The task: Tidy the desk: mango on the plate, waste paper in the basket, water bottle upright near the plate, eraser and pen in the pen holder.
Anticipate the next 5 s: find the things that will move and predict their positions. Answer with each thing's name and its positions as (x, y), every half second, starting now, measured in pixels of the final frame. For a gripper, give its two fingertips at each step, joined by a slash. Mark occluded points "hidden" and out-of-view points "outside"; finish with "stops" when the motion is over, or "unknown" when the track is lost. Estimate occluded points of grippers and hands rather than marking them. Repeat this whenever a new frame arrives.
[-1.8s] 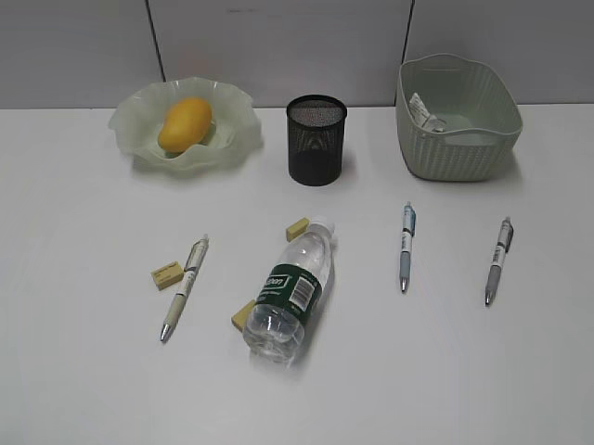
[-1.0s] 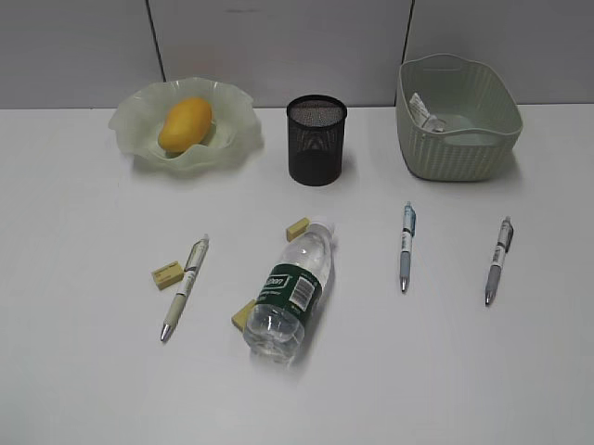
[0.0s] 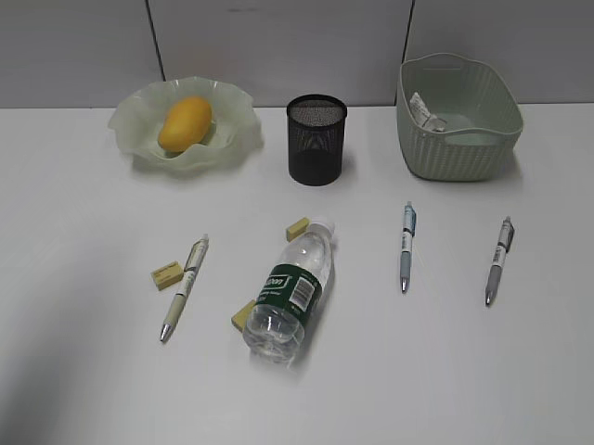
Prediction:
clear water bottle with green label: (291, 290) (291, 290) (291, 290) (291, 290) (291, 291) (290, 291) (290, 268) (253, 212) (131, 161) (35, 115) (69, 103)
robot's left gripper: outside (81, 171)/(141, 183) (228, 209)/(281, 228) (276, 227)/(324, 246) (279, 261)/(325, 281) (283, 277)/(321, 293) (284, 259)/(323, 275) (275, 180)/(320, 192) (90, 150)/(144, 155) (19, 109)/(69, 109) (52, 97)/(97, 96)

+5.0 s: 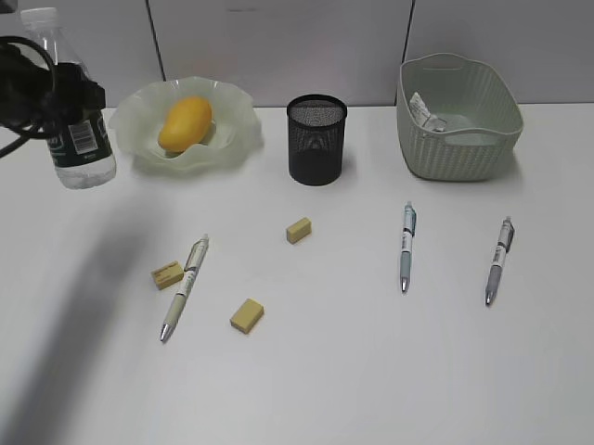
clear water bottle with green label: (71, 102) (84, 114) (122, 133) (143, 154) (131, 151) (127, 152) (124, 155) stops
robot's left gripper: (52, 96)/(97, 95) (73, 106)/(115, 110) (118, 129)/(155, 137) (136, 142)/(171, 154) (123, 140)/(158, 151) (117, 141)/(158, 153) (107, 148)/(151, 159) (110, 146)/(151, 156) (101, 154)/(149, 167) (66, 162)/(115, 173) (19, 194)/(68, 200)

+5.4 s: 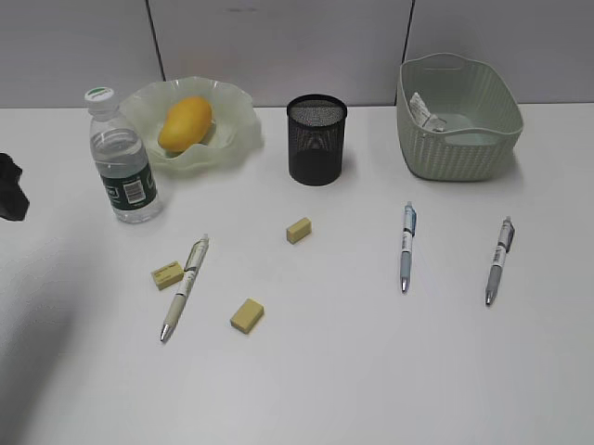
robot's left gripper: outside/(9, 208) outside outside stops

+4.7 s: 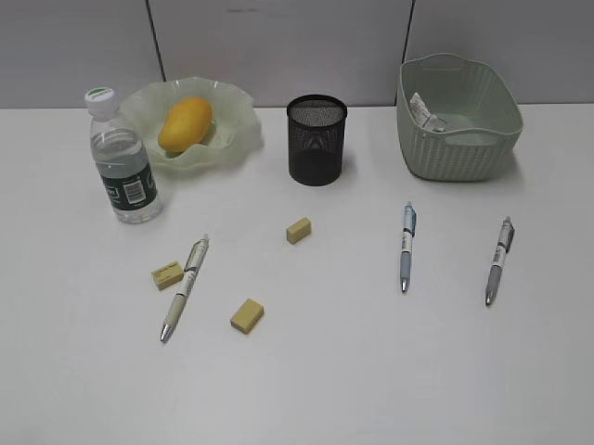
grey and white pen: (498, 261) (498, 261) (498, 261) (498, 261) (498, 261) (498, 261) (498, 261) (498, 261) (498, 261) (508, 259) (514, 235)
robot's right gripper: outside outside outside (585, 147)/outside (533, 188)/(587, 203) (493, 219)/(541, 231) (483, 241)/(530, 253) (477, 248)/(521, 262) (479, 255)/(517, 266) (502, 267)/(512, 270) (522, 229)/(533, 231)

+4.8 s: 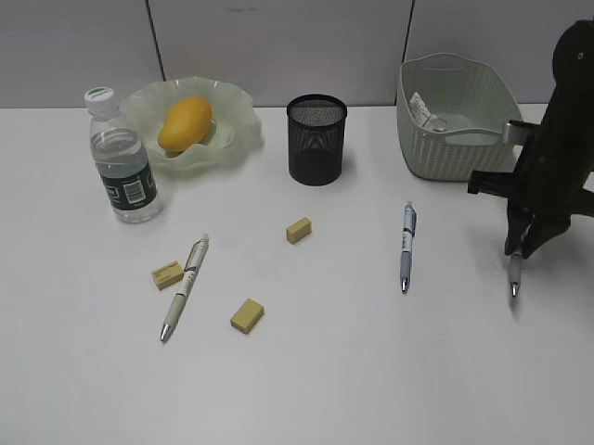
grey and white pen: (517, 251) (505, 200) (435, 109) (382, 47) (355, 33) (331, 43) (319, 61) (319, 69) (318, 77) (314, 93) (311, 109)
robot's right gripper: (512, 248)/(523, 251) (490, 197)/(501, 196) (412, 110)/(422, 109) (377, 18)/(386, 18) (355, 14)/(363, 13) (322, 39)/(329, 37) (316, 67)/(323, 65) (319, 77)/(328, 74) (316, 85)/(325, 82) (304, 95)/(328, 88) (337, 64)/(363, 58)

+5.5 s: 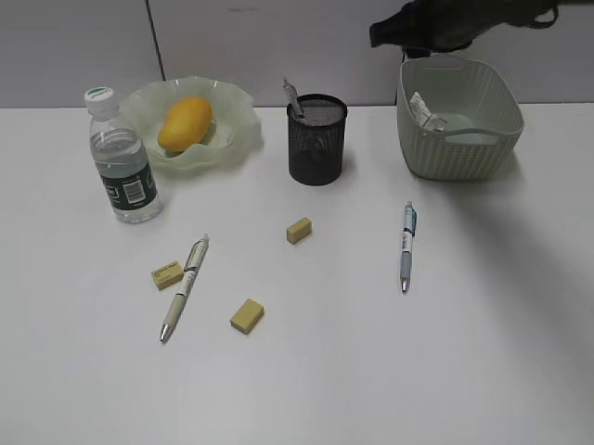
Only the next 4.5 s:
robot's right gripper: (406, 42)/(426, 39) (444, 51)/(466, 49) (516, 54)/(540, 55) (518, 63)/(573, 63) (581, 93)/outside outside outside stops

